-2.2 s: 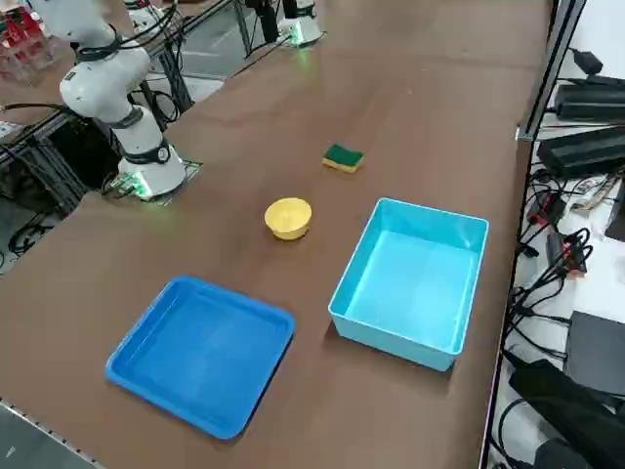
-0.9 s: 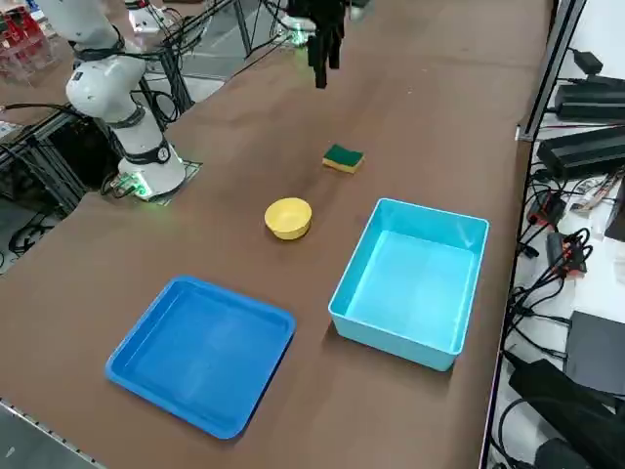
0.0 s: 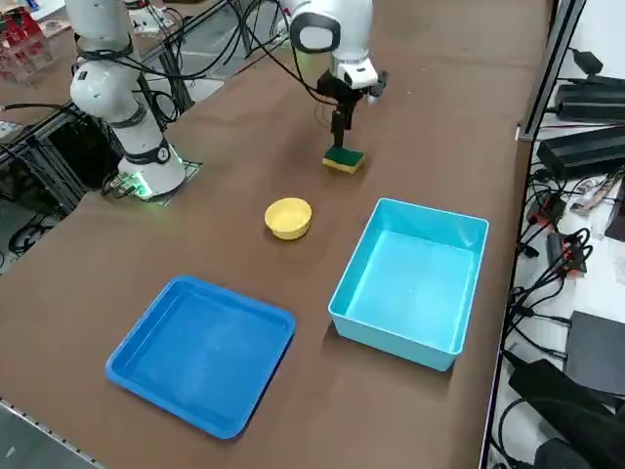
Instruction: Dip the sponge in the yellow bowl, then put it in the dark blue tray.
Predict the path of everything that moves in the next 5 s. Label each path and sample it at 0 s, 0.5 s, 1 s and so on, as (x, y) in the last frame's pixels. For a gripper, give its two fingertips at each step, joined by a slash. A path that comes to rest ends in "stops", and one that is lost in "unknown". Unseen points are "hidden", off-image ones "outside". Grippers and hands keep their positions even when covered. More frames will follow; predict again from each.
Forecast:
green and yellow sponge: (343, 158) (343, 158) (343, 159) (343, 159) (343, 159) (343, 159) (343, 158) (344, 156) (329, 150) (313, 145) (298, 164)
gripper: (338, 147)/(347, 130) (337, 157)/(348, 141) (336, 161)/(346, 146) (334, 166)/(345, 151) (336, 168)/(346, 152) (335, 170)/(346, 155) (338, 167)/(345, 158) (339, 165)/(345, 156) (329, 149)/(336, 141) (306, 153)/(315, 144) (279, 179)/(290, 167)

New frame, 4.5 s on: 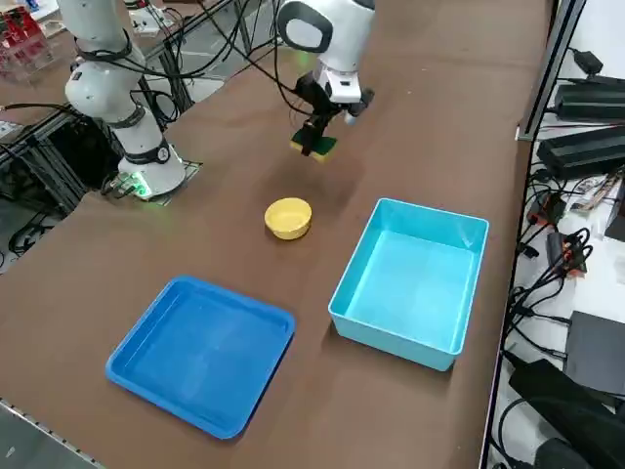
green and yellow sponge: (313, 145) (298, 164) (282, 184) (276, 195) (279, 198) (281, 201) (281, 209) (282, 211) stops
gripper: (306, 153)/(315, 144) (279, 179)/(290, 167) (270, 195)/(280, 184) (266, 206)/(277, 194) (268, 207)/(279, 196) (272, 211)/(282, 199) (271, 217)/(282, 206) (273, 220)/(284, 209) stops

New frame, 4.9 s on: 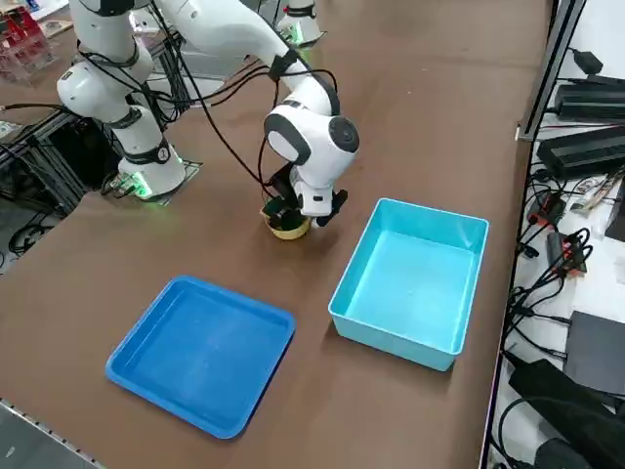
green and yellow sponge: (284, 215) (285, 208) (286, 201) (278, 207) (245, 251) (211, 296) (188, 332) (195, 341) (201, 350) stops
gripper: (273, 224)/(284, 213) (274, 225)/(285, 214) (275, 215)/(285, 204) (276, 201)/(287, 189) (245, 213)/(258, 200) (195, 287)/(209, 270) (177, 348)/(191, 328) (193, 365)/(206, 344) (190, 373)/(213, 337) (201, 314)/(227, 276) (240, 174)/(263, 141)

